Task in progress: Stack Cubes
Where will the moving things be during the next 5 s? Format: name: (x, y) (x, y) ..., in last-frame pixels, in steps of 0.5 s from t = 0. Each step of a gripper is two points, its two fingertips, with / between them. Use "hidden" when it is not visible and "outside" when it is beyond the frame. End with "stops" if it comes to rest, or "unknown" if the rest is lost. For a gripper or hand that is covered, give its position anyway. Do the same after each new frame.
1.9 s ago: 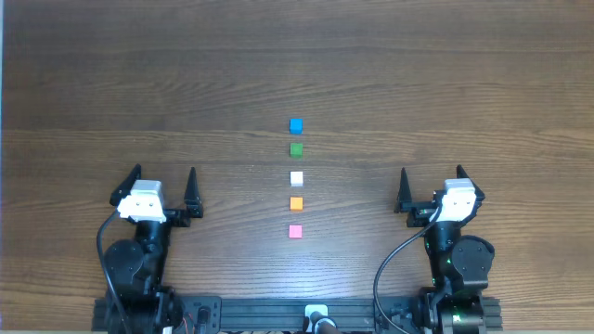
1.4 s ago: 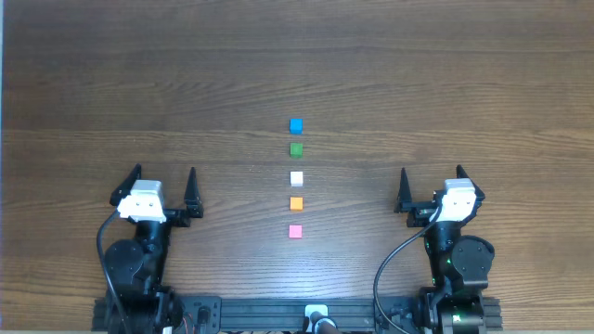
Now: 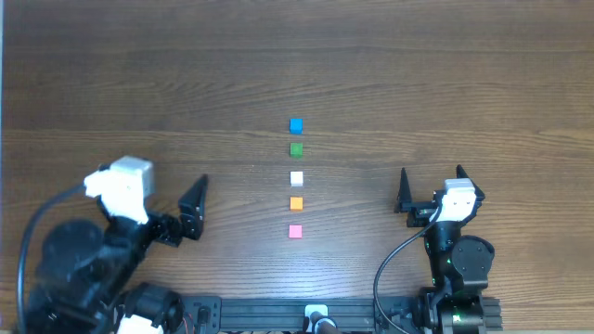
robot's left gripper: (149, 161)/(204, 174) (260, 150)/(307, 173) (273, 199)/(322, 198) (272, 227)/(316, 220) (278, 229)/(318, 229) (279, 231)/(317, 231) (282, 232)/(312, 233) (287, 232)/(307, 233) (293, 233)/(301, 233) (289, 232)/(298, 233) (298, 177)/(307, 177)

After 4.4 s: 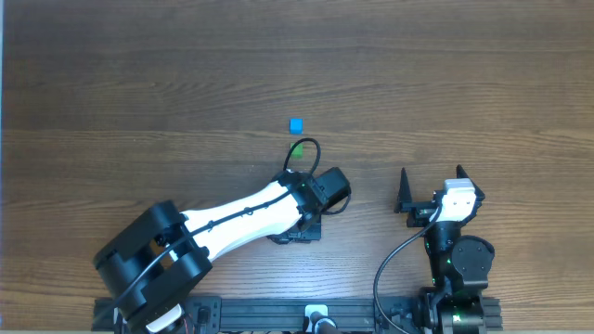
robot's left gripper: (290, 234)/(299, 234) (301, 184)/(310, 184) (295, 172)/(304, 171) (296, 175)/(304, 174) stops

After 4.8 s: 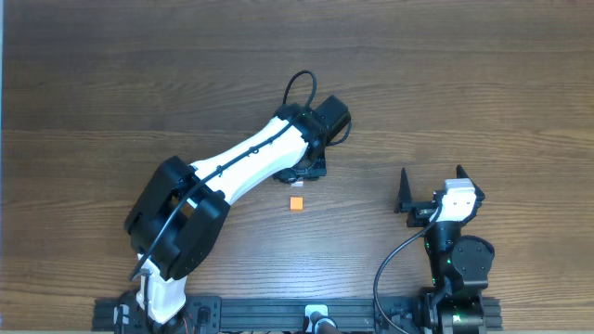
robot's left gripper: (291, 175)/(304, 174) (287, 176)/(306, 175) (294, 192)/(314, 193) (292, 205)/(310, 205) (287, 206)/(305, 206) (290, 204)/(307, 204) (294, 204)/(302, 204) (292, 203)/(300, 203) (295, 166)/(304, 165) (292, 168)/(301, 168) (291, 170)/(300, 169)

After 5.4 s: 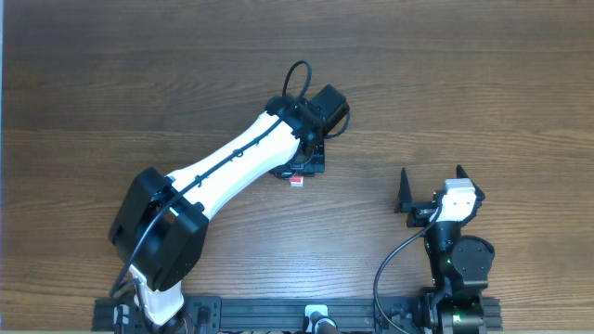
robot's left gripper: (293, 170)/(302, 170) (293, 170)/(302, 170) (292, 170)/(301, 170) (292, 170)/(301, 170) (292, 170)/(301, 170) (291, 170)/(303, 170) (281, 168)/(314, 168) (248, 141)/(296, 136) (206, 117)/(257, 103) (175, 70)/(233, 57) (88, 61)/(153, 47)

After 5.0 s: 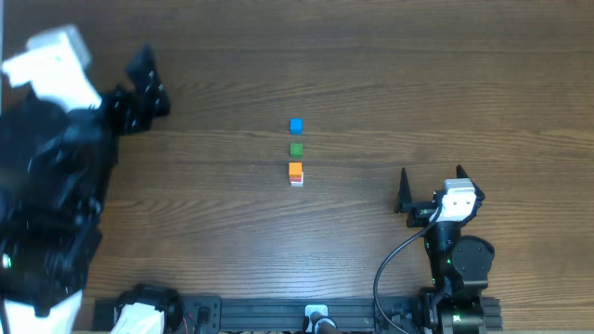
robot's left gripper: (88, 61)/(153, 47) (91, 118)/(149, 114) (120, 145)/(175, 151) (133, 153)/(188, 161) (146, 159)/(197, 169) (148, 165)/(196, 171) stops
robot's right gripper: (405, 169)/(455, 165) (405, 169)/(455, 165) (405, 169)/(456, 165) (405, 169)/(456, 165) (405, 169)/(456, 165) (405, 169)/(456, 165) (405, 169)/(456, 165) (407, 167)/(458, 163) (410, 164)/(461, 161) (404, 102)/(457, 98) (312, 92)/(359, 86)

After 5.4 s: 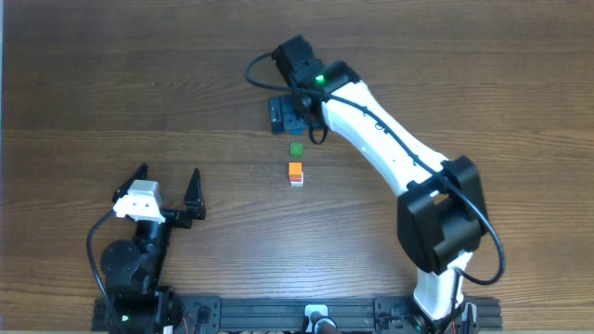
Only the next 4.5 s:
robot's right gripper: (280, 118)/(323, 113) (273, 145)/(315, 142) (275, 148)/(312, 145) (284, 145)/(301, 144) (288, 145)/(297, 144) (291, 146)/(296, 145) (299, 127)/(305, 127) (290, 155)/(296, 155) (294, 163)/(300, 163) (291, 160)/(297, 160)

